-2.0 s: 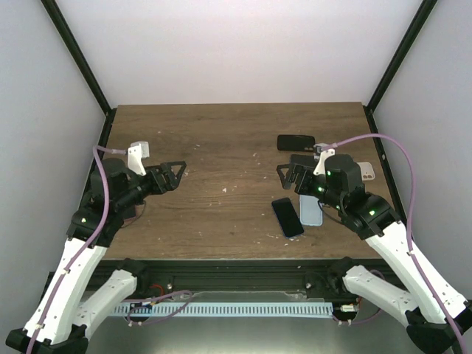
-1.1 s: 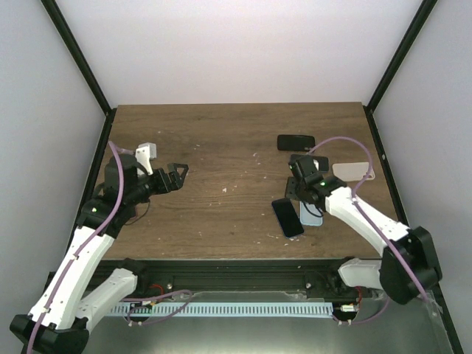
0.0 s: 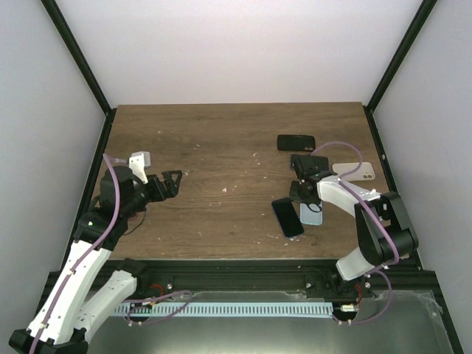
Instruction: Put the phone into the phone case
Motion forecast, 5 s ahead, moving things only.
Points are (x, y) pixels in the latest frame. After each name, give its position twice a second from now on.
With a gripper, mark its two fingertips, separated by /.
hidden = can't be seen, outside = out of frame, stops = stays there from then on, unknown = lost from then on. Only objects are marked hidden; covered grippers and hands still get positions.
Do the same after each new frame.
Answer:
light blue phone case: (310, 206) (286, 194) (255, 211) (245, 218) stops
robot's left gripper: (157, 176)/(181, 173) (156, 180)/(180, 177) (154, 183)/(178, 179) (153, 183)/(178, 179) (153, 183)/(178, 180) (151, 183)/(176, 180) (148, 184)/(174, 181) stops
robot's right gripper: (301, 196)/(301, 196) (276, 188)/(276, 188) (236, 210)/(236, 210) (240, 201)/(250, 200) (263, 194)/(289, 196) (272, 199)/(298, 201) (257, 199)/(281, 200) (254, 205)/(275, 216) (262, 221)/(281, 240) (275, 210)/(290, 231) (283, 197)/(299, 219)

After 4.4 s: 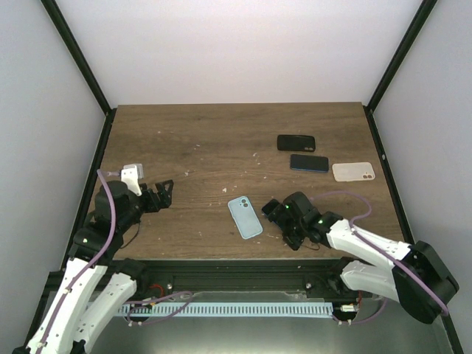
blue phone with black screen: (282, 221) (286, 215) (290, 209) (294, 207) (294, 208) (293, 207) (296, 207) (283, 199) (258, 199) (247, 204) (245, 210)
robot's left gripper: (147, 184)/(173, 182) (147, 185)/(173, 182) (149, 185)/(174, 183) (149, 185)/(175, 183) (151, 185)/(176, 183) (150, 185)/(175, 183) (152, 186)/(176, 183) (173, 197)/(191, 192) (186, 207)/(201, 200) stops
robot's right gripper: (267, 217)/(284, 238) (283, 199)/(300, 221) (282, 196)/(296, 217) (289, 198)/(298, 221) (295, 197)/(301, 221) (292, 199)/(299, 218) (294, 198)/(305, 216) (280, 195)/(299, 204) (249, 196)/(267, 194) (231, 211)/(247, 203) (235, 212)/(250, 203)

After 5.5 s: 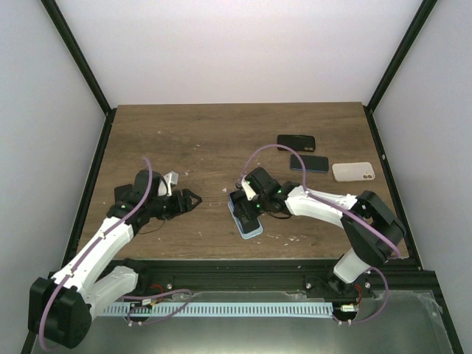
light blue phone case: (245, 218) (245, 218) (245, 218) (246, 218) (247, 219) (247, 219) (247, 219) (233, 227) stops
blue phone with black screen: (245, 212) (246, 215) (246, 215) (246, 216) (247, 217) (247, 218) (247, 218) (232, 225) stops
robot's left gripper: (187, 206)/(201, 200) (187, 205)/(201, 199) (187, 205)/(201, 199) (188, 205)/(201, 200) (187, 206)/(201, 200) (189, 206)/(201, 200) (193, 207)/(204, 201) (196, 206)/(205, 201) (211, 224)/(218, 220) (221, 227)/(223, 226) (223, 227)/(223, 227)
robot's right gripper: (235, 214)/(251, 204) (235, 218)/(251, 208) (235, 218)/(252, 209) (235, 219)/(252, 210) (237, 219)/(256, 211) (237, 216)/(256, 209) (240, 220)/(259, 214) (232, 229)/(247, 226) (233, 229)/(243, 229) (237, 226)/(245, 228) (235, 225)/(243, 227)

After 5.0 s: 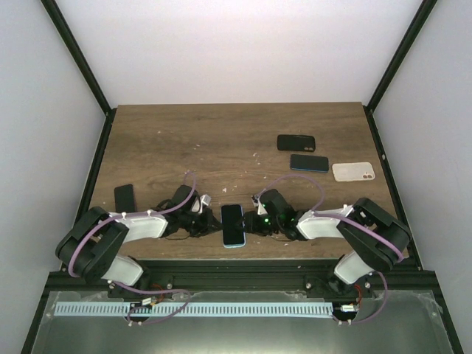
light blue phone case: (233, 226) (233, 226) (232, 226) (231, 219) (229, 205) (228, 195) (226, 196) (226, 194) (226, 184) (228, 189) (230, 206)
blue phone with black screen: (233, 225) (233, 225) (231, 224) (230, 218) (228, 204) (227, 194) (226, 195) (226, 194) (226, 183) (228, 189) (230, 206)
robot's left gripper: (223, 227)/(223, 227) (223, 228)/(224, 227) (222, 228)/(223, 228) (221, 228)/(223, 227) (210, 199)/(220, 193) (213, 193)/(217, 191) (218, 190)/(218, 190) (218, 193)/(219, 192) (218, 200)/(218, 199) (217, 201)/(218, 201) (217, 190)/(217, 192)
robot's right gripper: (235, 225)/(243, 227) (236, 224)/(242, 227) (233, 223)/(239, 225) (235, 225)/(236, 225) (233, 207)/(234, 207) (237, 196)/(237, 196) (235, 200)/(235, 199) (235, 197)/(235, 197) (234, 186)/(235, 186) (236, 193)/(236, 193) (238, 211)/(238, 210)

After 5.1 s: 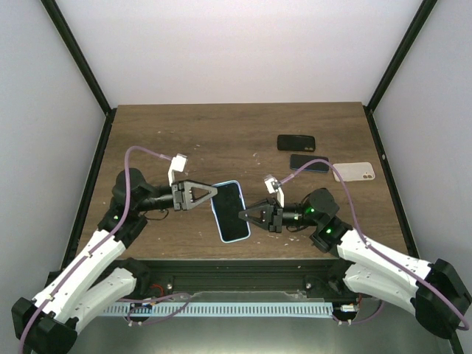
light blue phone case: (230, 211) (231, 212) (231, 209) (230, 207) (229, 212) (229, 215) (229, 213) (231, 207) (233, 201) stops
blue phone with black screen: (230, 211) (231, 212) (231, 209) (230, 207) (229, 212) (229, 215) (229, 213) (231, 207) (233, 201) (233, 202) (230, 202)
robot's left gripper: (217, 190)/(217, 191) (218, 188)/(218, 188) (218, 186)/(219, 187) (220, 187)/(220, 187) (220, 193)/(221, 193) (221, 197)/(221, 198) (222, 194)/(223, 194) (224, 185)/(224, 185) (217, 173)/(225, 174) (183, 176)/(206, 174) (173, 180)/(198, 179)
robot's right gripper: (239, 214)/(239, 213) (241, 216)/(240, 215) (241, 212)/(241, 211) (238, 209)/(238, 208) (237, 200)/(239, 195) (236, 193)/(237, 192) (237, 193)/(242, 190) (236, 206)/(237, 205) (237, 202)/(238, 202) (235, 202)/(237, 203) (232, 205)/(234, 206)

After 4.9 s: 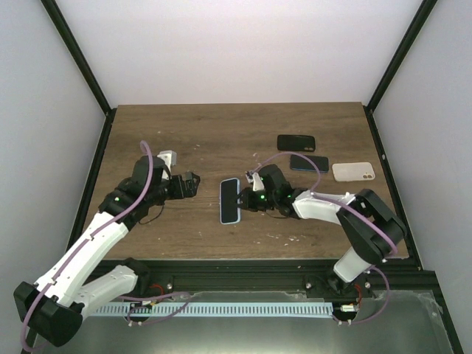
beige phone case: (353, 172) (353, 172) (353, 172) (353, 172) (353, 172) (353, 172) (353, 172) (352, 171) (351, 171) (323, 174) (292, 176)
robot's left gripper: (174, 180)/(199, 178) (173, 181)/(199, 180) (171, 182)/(197, 182) (167, 179)/(194, 181) stops
robot's right gripper: (232, 202)/(234, 202) (233, 206)/(235, 206) (234, 204)/(244, 207) (271, 175)/(280, 180) (331, 166)/(336, 173) (344, 168)/(347, 173) (347, 173)/(349, 178) (346, 176)/(348, 181) (345, 180)/(346, 182) (346, 182)/(346, 182) (309, 186)/(309, 186)

